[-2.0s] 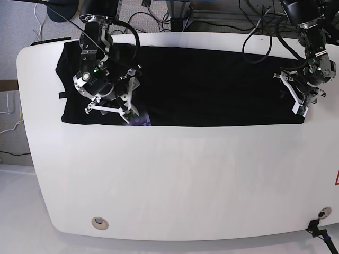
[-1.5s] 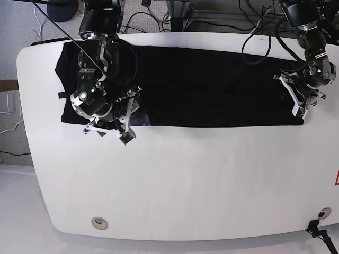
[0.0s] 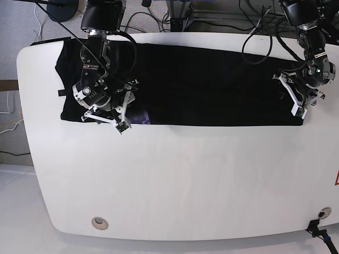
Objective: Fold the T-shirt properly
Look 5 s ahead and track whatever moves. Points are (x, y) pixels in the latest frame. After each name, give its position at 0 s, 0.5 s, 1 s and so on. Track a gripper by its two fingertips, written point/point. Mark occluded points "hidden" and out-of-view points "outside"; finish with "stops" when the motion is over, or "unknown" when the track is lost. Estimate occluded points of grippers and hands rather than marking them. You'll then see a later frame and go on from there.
black T-shirt with sun print: (176, 85) (172, 85) (172, 86) (172, 86) (172, 86) (172, 86) (174, 77) (174, 78) (175, 80) (176, 82) (177, 87)
robot's right gripper: (129, 106)/(115, 114) (147, 106)/(133, 116) (148, 96)/(134, 107) (135, 103)/(121, 113) (129, 105)/(129, 106) (136, 84)/(136, 84) (173, 54)/(164, 62) (152, 80)/(139, 92) (125, 78)/(115, 87) (120, 70)/(119, 70) (115, 99)/(115, 99)

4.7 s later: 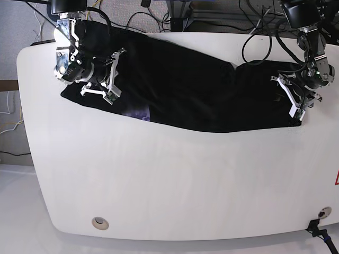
black T-shirt with sun print: (176, 83) (178, 90) (179, 94) (179, 91) (179, 89) (177, 89) (178, 90) (180, 91) (182, 91) stops
robot's left gripper: (289, 106)/(275, 101) (295, 106)/(281, 100) (298, 106)/(285, 100) (298, 105)/(285, 99) (298, 106)/(285, 99) (296, 106)/(282, 100) (297, 105)/(283, 99) (301, 104)/(288, 98) (304, 104)/(291, 98) (319, 106)/(305, 101) (327, 103)/(310, 101)
robot's right gripper: (122, 80)/(122, 81) (116, 102)/(115, 103) (110, 100)/(109, 101) (143, 84)/(143, 84) (166, 91)/(165, 91) (134, 107)/(134, 108) (134, 95)/(133, 95) (131, 106)/(131, 106) (112, 108)/(111, 108) (117, 99)/(117, 99) (118, 98)/(117, 99)

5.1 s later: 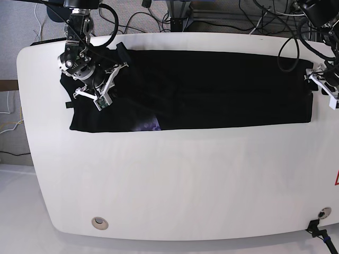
black T-shirt with sun print: (184, 91) (184, 91) (180, 91) (174, 91) (173, 91) (178, 91) stops
robot's left gripper: (323, 97)/(307, 97) (306, 95)/(299, 95) (290, 99)/(287, 99) (227, 104)/(225, 103) (243, 116)/(230, 109) (264, 117)/(247, 106) (267, 111)/(250, 101) (267, 103)/(251, 94) (269, 105)/(254, 96) (269, 103)/(253, 94) (262, 102)/(261, 101)
robot's right gripper: (118, 98)/(117, 99) (118, 98)/(117, 99) (118, 98)/(118, 99) (118, 98)/(118, 99) (118, 99)/(118, 99) (127, 98)/(127, 98) stops

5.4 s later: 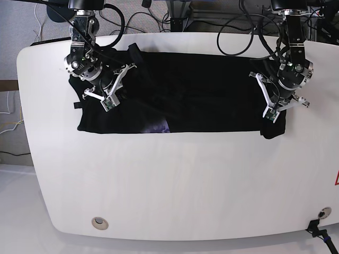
black T-shirt with sun print: (179, 93) (174, 93) (170, 93) (165, 93) (165, 93) (165, 92) (165, 92) (165, 92) (169, 91) (171, 91) (179, 92)
robot's left gripper: (269, 106)/(268, 106) (245, 99)/(245, 98) (219, 99)/(219, 99) (192, 99)/(192, 99) (189, 84)/(182, 73) (232, 120)/(222, 114) (232, 105)/(223, 100) (236, 103)/(227, 97) (239, 102)/(230, 97) stops
robot's right gripper: (127, 98)/(127, 98) (127, 98)/(127, 98) (127, 98)/(127, 98) (127, 98)/(127, 98) (128, 98)/(127, 98) (128, 98)/(127, 98) (127, 105)/(121, 108) (88, 117)/(67, 118) (91, 96)/(74, 93) (101, 96)/(97, 96) (127, 104)/(126, 105)

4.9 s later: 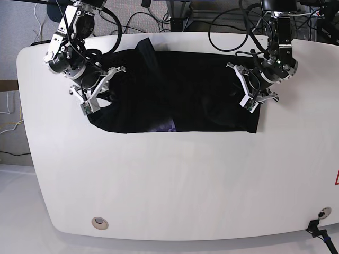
black T-shirt with sun print: (175, 91) (198, 96) (192, 100) (188, 101) (188, 101) (187, 101) (189, 100) (190, 100) (191, 99) stops
robot's left gripper: (239, 101)/(231, 95) (235, 102)/(226, 97) (219, 107)/(210, 102) (207, 102)/(198, 95) (233, 111)/(224, 105) (230, 101)/(221, 96) (227, 101)/(219, 96) (233, 113)/(224, 106) (247, 125)/(236, 118) (275, 142)/(264, 137) (221, 104)/(211, 97)
robot's right gripper: (118, 102)/(116, 102) (190, 109)/(189, 110) (216, 112)/(215, 113) (206, 113)/(205, 114) (196, 116)/(194, 117) (207, 121)/(206, 122) (232, 101)/(225, 109) (195, 120)/(183, 131) (178, 105)/(178, 106) (229, 89)/(229, 90) (183, 141)/(182, 141)

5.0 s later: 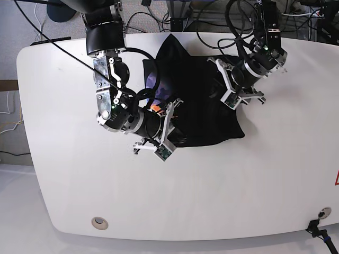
black T-shirt with sun print: (193, 98) (192, 97) (195, 111) (196, 115) (195, 116) (188, 123) stops
robot's left gripper: (221, 104)/(211, 97) (205, 90)/(201, 87) (216, 125)/(213, 122) (219, 114)/(215, 111) (214, 117)/(211, 114) (232, 128)/(228, 126) (253, 99)/(248, 98) (250, 35)/(245, 34) outside outside outside
robot's right gripper: (183, 141)/(182, 141) (183, 129)/(182, 129) (159, 105)/(159, 106) (163, 138)/(163, 138) (166, 116)/(166, 116) (150, 139)/(149, 139) (113, 107)/(113, 108) (119, 35)/(119, 35) outside outside outside

